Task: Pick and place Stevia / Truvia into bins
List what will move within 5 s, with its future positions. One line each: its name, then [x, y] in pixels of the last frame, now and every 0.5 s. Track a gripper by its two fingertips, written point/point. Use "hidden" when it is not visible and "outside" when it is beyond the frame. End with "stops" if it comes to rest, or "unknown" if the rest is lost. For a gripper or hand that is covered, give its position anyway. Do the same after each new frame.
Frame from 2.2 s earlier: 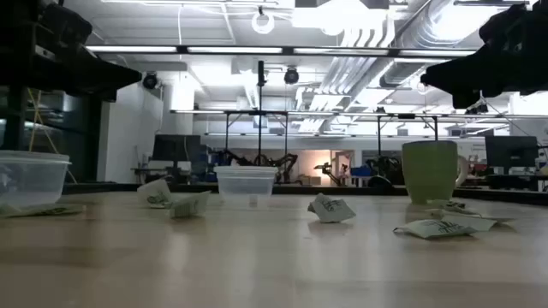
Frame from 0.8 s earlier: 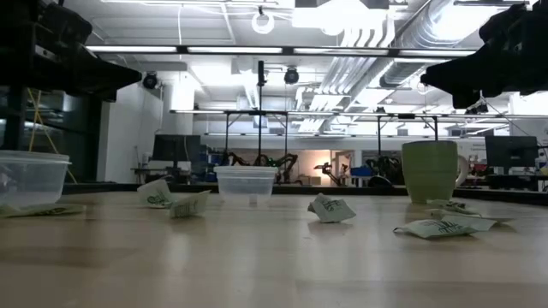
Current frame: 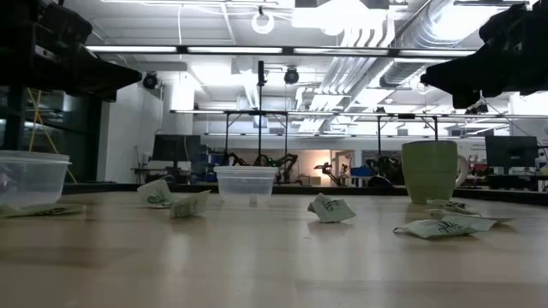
robot's right gripper: [427, 72]/[422, 78] [427, 72]/[422, 78] [427, 72]/[422, 78] [427, 72]/[422, 78] [428, 69]/[423, 75] [428, 62]/[423, 70] [423, 29]/[414, 46] [398, 13]/[387, 34] [382, 9]/[377, 33] [405, 78]/[403, 96] [438, 163]/[432, 166]

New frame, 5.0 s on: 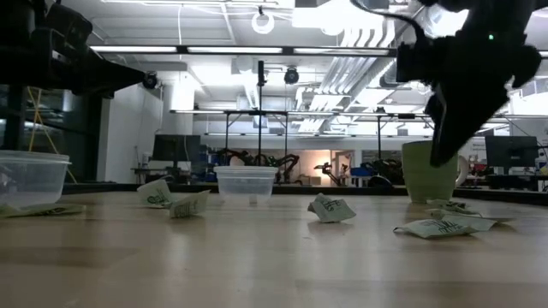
Truvia sweetener packet: [454, 208] [455, 206] [462, 208] [370, 165] [286, 130] [255, 138] [249, 168] [252, 195] stops
robot's right gripper: [438, 163]/[432, 166] [453, 211]/[444, 205] [456, 217]/[451, 213] [406, 205]/[406, 205] [275, 116]/[275, 116] [242, 135]/[242, 135] [233, 145]/[240, 143] [193, 113]/[195, 120] [163, 147]/[169, 148] [150, 186]/[158, 185] [155, 187]/[157, 187]

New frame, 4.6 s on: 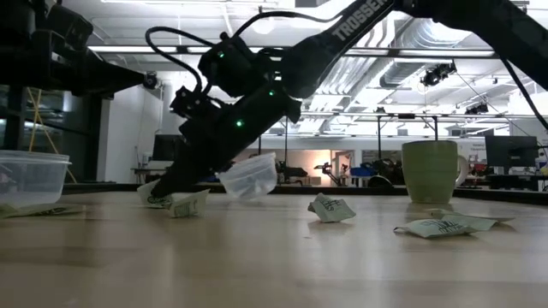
Truvia sweetener packet: [254, 190] [253, 192] [265, 197] stops
Truvia sweetener packet: [155, 193] [156, 193] [163, 163] [214, 177] [255, 188] stops
Truvia sweetener packet: [331, 209] [331, 209] [331, 209] [331, 209] [331, 209] [331, 209] [331, 209] [331, 209] [331, 209] [331, 209] [316, 205]
clear plastic tub: [249, 177] [249, 180] [261, 184] stops
robot's right gripper: [152, 190]/[159, 189] [155, 187]/[157, 187] [161, 154]/[161, 154] [248, 146]/[248, 146] [253, 156]/[255, 153] [291, 104]/[283, 121] [323, 178]/[315, 183] [319, 195]/[312, 199] [319, 196]/[312, 199] [320, 197]/[316, 199] [290, 182]/[290, 182]

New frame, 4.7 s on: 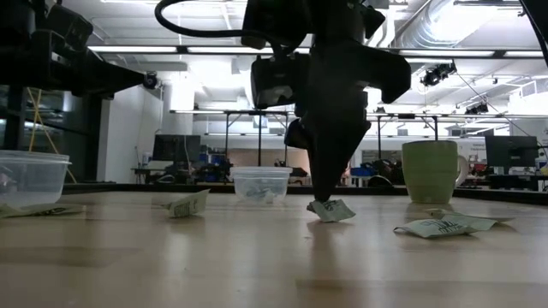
Truvia sweetener packet: [330, 209] [307, 202] [283, 196] [265, 191] stops
Truvia sweetener packet: [435, 228] [435, 228] [435, 228] [435, 228] [435, 228] [435, 228] [432, 227] [416, 220] [366, 195] [308, 167] [260, 166]
robot's right gripper: [319, 198]/[318, 198] [262, 153]/[262, 153] [255, 144]/[255, 144] [262, 145]/[262, 148] [333, 122]/[324, 137] [410, 143]/[375, 151] [481, 226]/[433, 227] [421, 228]/[402, 227] [365, 207]/[364, 207] [252, 131]/[252, 130] [256, 146]/[259, 146]

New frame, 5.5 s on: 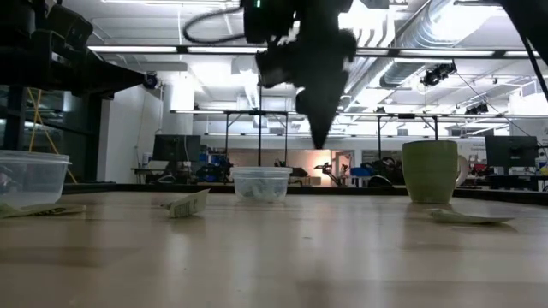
Truvia sweetener packet: [468, 217] [468, 217] [468, 217] [468, 217] [426, 206] [324, 177] [259, 151] [257, 158] [259, 186] stops
robot's right gripper: [319, 141]/[317, 150] [397, 133]/[379, 139] [461, 162]/[438, 164] [494, 226]/[468, 220] [440, 233]/[436, 232] [272, 189]/[272, 189] [260, 158]/[260, 158] [262, 153]/[262, 152] [275, 144]/[275, 146] [272, 87]/[270, 91] [387, 62]/[387, 62]

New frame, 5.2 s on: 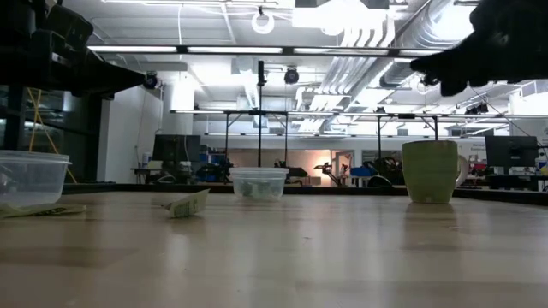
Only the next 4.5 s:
pale green Stevia packet: [188, 204] [188, 204] [188, 204] [188, 204] [188, 204] [188, 204] [188, 204] [186, 209] [191, 210] [152, 184]
robot's left gripper: [144, 80]/[142, 79] [144, 80]/[142, 78] [144, 43]/[137, 35] [181, 18]/outside [222, 55]/[212, 44] [227, 124]/[215, 119] [214, 160]/[198, 153] [195, 206]/[175, 205] [190, 219]/[175, 219] [144, 195]/[140, 195]
robot's right gripper: [408, 64]/[408, 64] [421, 72]/[421, 72] [420, 76]/[420, 76] [420, 82]/[420, 82] stops

